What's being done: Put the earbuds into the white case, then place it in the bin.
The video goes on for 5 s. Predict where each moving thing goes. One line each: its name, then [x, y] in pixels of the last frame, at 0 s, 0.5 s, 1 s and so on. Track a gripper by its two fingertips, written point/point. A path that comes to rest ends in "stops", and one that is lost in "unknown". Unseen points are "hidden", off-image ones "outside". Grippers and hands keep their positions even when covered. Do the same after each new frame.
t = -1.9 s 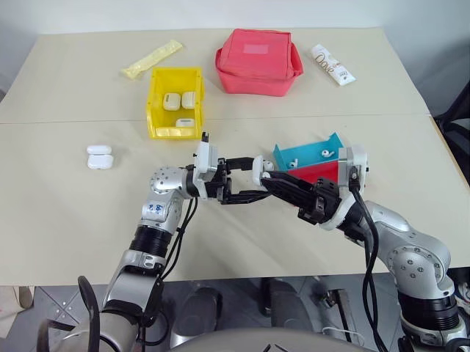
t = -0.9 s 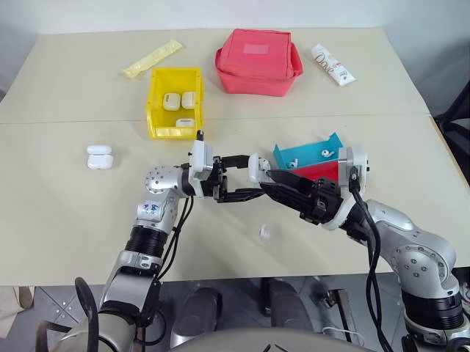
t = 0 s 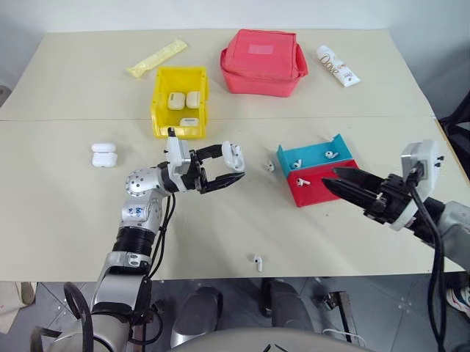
white earbud charging case: [233, 157] [234, 155] [232, 156] [235, 163] [238, 169] [236, 172] [234, 175] [233, 173] [233, 171] [233, 168] [232, 165]
white earbud: [236, 150] [237, 148] [235, 148] [239, 155] [241, 162] [239, 164] [236, 167] [235, 165] [235, 164] [236, 160] [235, 158]
left gripper: [232, 149]/[245, 173] [234, 147]/[247, 171] [232, 148]/[245, 172] [234, 154]/[248, 180] [236, 160]/[251, 187] [234, 163]/[250, 189] [231, 166]/[248, 191] [231, 164]/[247, 189] [231, 163]/[247, 188] [231, 159]/[247, 184] [230, 157]/[246, 183]
right gripper: [322, 180]/[333, 169] [355, 192]/[379, 172] [355, 179]/[380, 155] [336, 161]/[352, 140] [324, 157]/[338, 138] [322, 157]/[334, 140] [321, 158]/[330, 142] [322, 159]/[329, 144] [314, 161]/[320, 146] [300, 156]/[309, 142] [292, 155]/[303, 142]

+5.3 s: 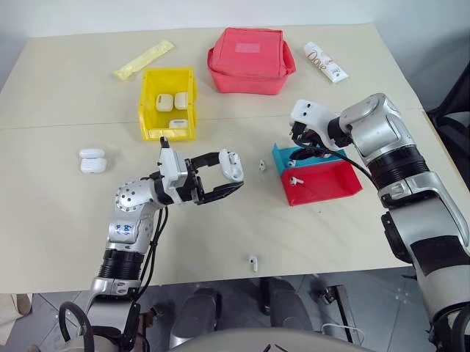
white earbud charging case: [231, 165] [230, 165] [230, 162] [229, 165] [227, 167] [227, 168] [228, 167] [228, 166] [231, 164] [234, 166] [250, 167]
white earbud: [292, 163] [292, 163] [292, 163] [292, 163] [292, 164] [292, 164] [293, 162] [294, 160] [304, 150] [292, 139] [267, 146]
white earbud: [234, 158] [232, 157] [232, 155] [231, 157] [230, 160] [229, 160] [230, 160] [231, 159] [233, 156] [236, 159] [255, 160]
red and blue tray: [316, 170] [316, 170] [316, 170] [316, 171] [317, 173] [317, 175] [318, 175] [318, 176] [318, 176] [320, 177] [322, 177]
left gripper: [229, 156]/[245, 183] [228, 155]/[243, 182] [228, 153]/[243, 179] [227, 155]/[242, 181] [226, 158]/[241, 184] [226, 159]/[241, 184] [226, 158]/[242, 184] [227, 158]/[242, 183] [229, 155]/[244, 180] [232, 158]/[247, 183] [249, 157]/[261, 186]
right gripper: [289, 158]/[301, 145] [297, 158]/[305, 145] [295, 155]/[302, 140] [290, 161]/[296, 146] [290, 167]/[295, 152] [291, 168]/[295, 155] [291, 166]/[296, 156] [292, 164]/[296, 158] [303, 155]/[306, 148] [288, 144]/[293, 136] [263, 153]/[268, 142]

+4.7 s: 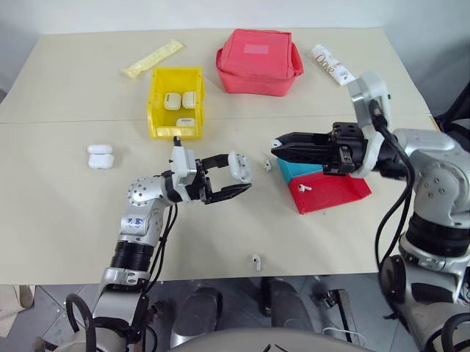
white earbud charging case: [239, 167] [257, 167] [256, 164] [257, 163] [258, 164] [256, 165] [255, 165] [254, 163] [254, 161] [254, 160] [255, 156]
white earbud: [275, 144] [262, 147] [261, 161] [261, 166] [263, 169] [261, 170] [261, 170] [261, 170] [261, 168] [262, 166] [263, 164]
white earbud: [243, 161] [262, 160] [262, 155] [264, 155] [265, 157] [263, 159] [262, 159] [260, 157] [260, 156] [259, 154] [261, 150]
left gripper: [238, 158]/[252, 185] [257, 155]/[267, 187] [258, 153]/[268, 185] [258, 153]/[269, 184] [259, 154]/[269, 185] [257, 155]/[267, 186] [256, 155]/[266, 186] [255, 153]/[264, 185] [254, 150]/[262, 181] [254, 148]/[260, 178] [254, 142]/[258, 173]
right gripper: [271, 151]/[275, 139] [257, 154]/[264, 143] [257, 168]/[264, 158] [256, 172]/[262, 161] [258, 175]/[264, 164] [256, 176]/[263, 166] [255, 177]/[262, 166] [253, 179]/[261, 165] [258, 165]/[265, 152] [264, 147]/[269, 137] [260, 127]/[262, 122]

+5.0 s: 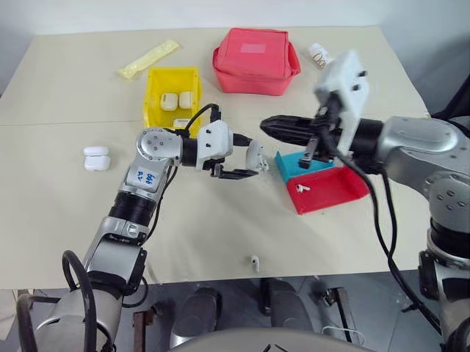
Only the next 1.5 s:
white earbud charging case: [255, 156] [236, 141] [218, 126] [190, 103]
left gripper: [254, 142]/[258, 173] [235, 129]/[242, 157] [216, 116]/[226, 141] [187, 97]/[201, 117]
right gripper: [260, 127]/[262, 122] [280, 146]/[284, 134] [300, 165]/[306, 145] [316, 174]/[326, 144]

